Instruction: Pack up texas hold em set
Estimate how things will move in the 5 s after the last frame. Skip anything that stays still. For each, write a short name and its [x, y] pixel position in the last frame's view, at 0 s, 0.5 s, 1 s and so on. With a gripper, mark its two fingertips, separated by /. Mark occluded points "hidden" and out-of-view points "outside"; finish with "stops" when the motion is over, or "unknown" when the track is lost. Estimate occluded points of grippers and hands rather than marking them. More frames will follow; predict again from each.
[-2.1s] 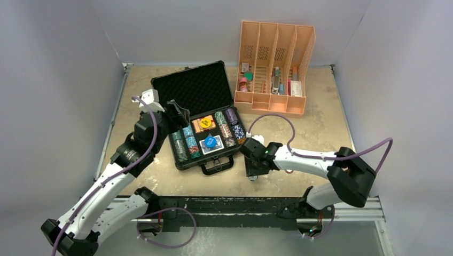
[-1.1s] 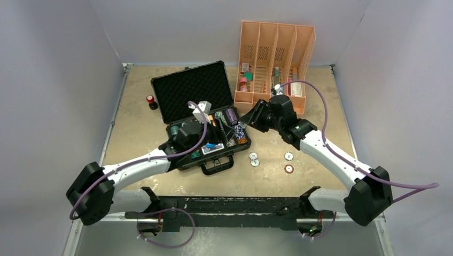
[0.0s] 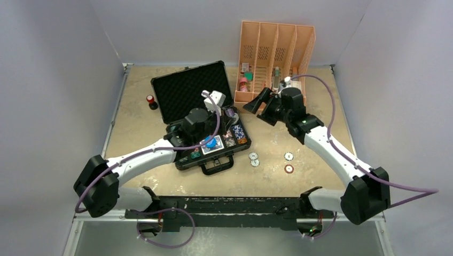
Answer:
robot's left gripper: [234, 118]/[235, 118] [237, 117]/[238, 118] [236, 122]/[236, 123] [234, 120]/[236, 123] [236, 121]/[238, 123] [236, 123]/[237, 124] [233, 119]/[234, 120] [228, 105]/[236, 109] [206, 112]/[222, 114] [202, 112]/[219, 113] [200, 112]/[218, 113]
robot's right gripper: [245, 106]/[258, 114] [267, 119]/[279, 128] [268, 120]/[280, 128] [270, 121]/[281, 129] [271, 122]/[282, 129] [271, 122]/[282, 129] [272, 123]/[284, 131] [281, 132]/[296, 141] [285, 144]/[299, 153] [286, 151]/[298, 157] [285, 152]/[294, 157]

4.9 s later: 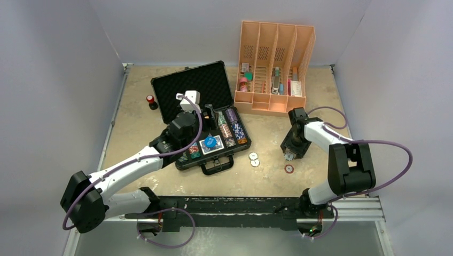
blue and white poker chip: [289, 156] [289, 156] [284, 153] [272, 143] [267, 139] [267, 137] hidden hidden hidden hidden hidden
robot's left gripper: [200, 112]/[218, 113] [200, 112]/[218, 113] [213, 121]/[230, 123] [246, 137]/[257, 136] [264, 138]/[269, 137] [264, 137]/[265, 137] [243, 130]/[244, 130] [240, 134]/[241, 134] [236, 127]/[236, 128] [235, 127]/[236, 127] [238, 129]/[239, 130]
robot's right gripper: [285, 152]/[295, 157] [285, 153]/[292, 157] [281, 152]/[288, 156] [269, 137]/[275, 141] [264, 134]/[269, 138] [261, 131]/[270, 137] [265, 122]/[275, 129] [262, 134]/[271, 141] [262, 134]/[270, 140] [258, 133]/[263, 135] [256, 133]/[261, 135]

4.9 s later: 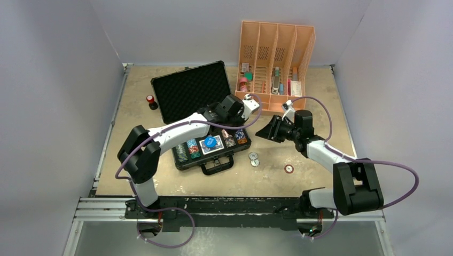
robot's left gripper: [237, 128]/[238, 129] [238, 133]/[239, 134] [237, 127]/[237, 128] [235, 125]/[236, 126] [236, 125]/[236, 126] [233, 130]/[233, 131] [234, 132]/[234, 133] [235, 130]/[235, 130] [233, 131]/[235, 133] [232, 127]/[236, 131] [214, 112]/[227, 117]
robot's right gripper: [256, 133]/[261, 135] [256, 133]/[261, 135] [256, 134]/[260, 135] [248, 131]/[248, 131] [242, 130]/[242, 130] [241, 129]/[241, 129] [241, 129]/[241, 129] [241, 129]/[241, 129] [241, 128]/[242, 128] [250, 121]/[253, 122] [267, 133]/[281, 138]

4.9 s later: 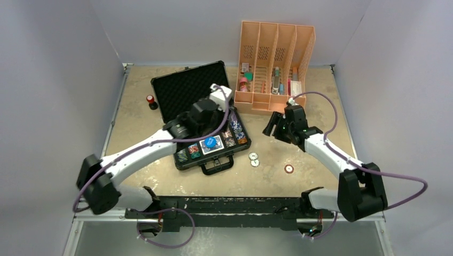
white poker chip: [253, 156] [253, 156] [253, 156] [254, 157] [255, 159] [255, 161] [255, 162] [256, 162] [256, 163] [257, 155] [254, 140]
white poker chip: [255, 163] [255, 163] [255, 163] [255, 163] [255, 163] [255, 163] [255, 163] [255, 163] [256, 164] [257, 156] [254, 141]
robot's left gripper: [220, 113]/[231, 119] [194, 112]/[209, 114] [191, 112]/[207, 113] [191, 112]/[207, 114] [191, 113]/[207, 114] [192, 114]/[208, 116] [191, 114]/[208, 116] [191, 114]/[208, 116] [191, 115]/[208, 116] [204, 122]/[220, 124] [232, 137]/[244, 138]
robot's right gripper: [264, 131]/[277, 136] [251, 150]/[266, 151] [249, 155]/[263, 155] [251, 154]/[259, 154] [251, 156]/[259, 155] [251, 158]/[259, 158] [251, 161]/[261, 160] [250, 162]/[261, 161] [251, 161]/[259, 160] [254, 155]/[262, 155] [253, 134]/[260, 136]

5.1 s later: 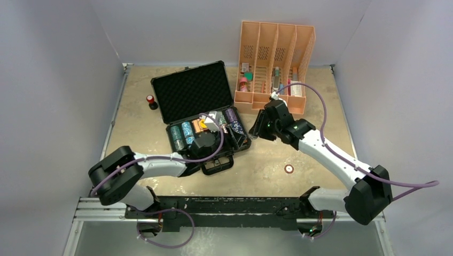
white poker chip: [253, 136] [246, 129] [245, 128] [245, 128] [243, 113] [241, 105] [234, 109] hidden hidden hidden hidden
white poker chip: [253, 136] [246, 129] [245, 129] [245, 128] [243, 113] [241, 105] [234, 109] hidden hidden hidden hidden
robot's left gripper: [235, 135]/[246, 135] [242, 130]/[250, 130] [244, 127]/[249, 127] [247, 126]/[247, 126] [243, 113]/[244, 113] [239, 105]/[240, 105] [231, 111]/[232, 111] [235, 139]/[236, 140] [231, 147]/[232, 148] [229, 143]/[230, 144] [230, 143]/[231, 144]
robot's right gripper: [251, 131]/[258, 133] [246, 124]/[252, 126] [243, 123]/[249, 126] [244, 122]/[252, 126] [245, 103]/[254, 103] [245, 105]/[247, 103] [254, 99]/[260, 100] [269, 119]/[276, 124] [271, 124]/[278, 129] stops

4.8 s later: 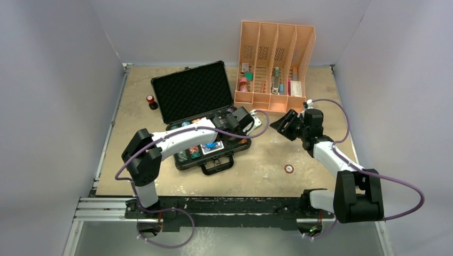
red poker chip: [289, 169] [289, 169] [289, 169] [289, 169] [289, 169] [289, 169] [289, 169] [289, 169] [288, 169] [285, 166] [280, 159]
robot's left gripper: [230, 143]/[231, 143] [232, 144]/[232, 145] [236, 145]/[237, 146] [231, 145]/[232, 146] [229, 144]/[231, 147] [229, 142]/[232, 148] [222, 116]/[232, 122] [205, 117]/[217, 120] stops
robot's right gripper: [271, 124]/[278, 129] [271, 124]/[277, 129] [270, 125]/[276, 129] [270, 125]/[276, 129] [270, 125]/[276, 129] [270, 125]/[276, 130] [277, 129]/[287, 135] [278, 147]/[294, 157] [280, 157]/[294, 170] [278, 159]/[287, 167] [275, 152]/[287, 162]

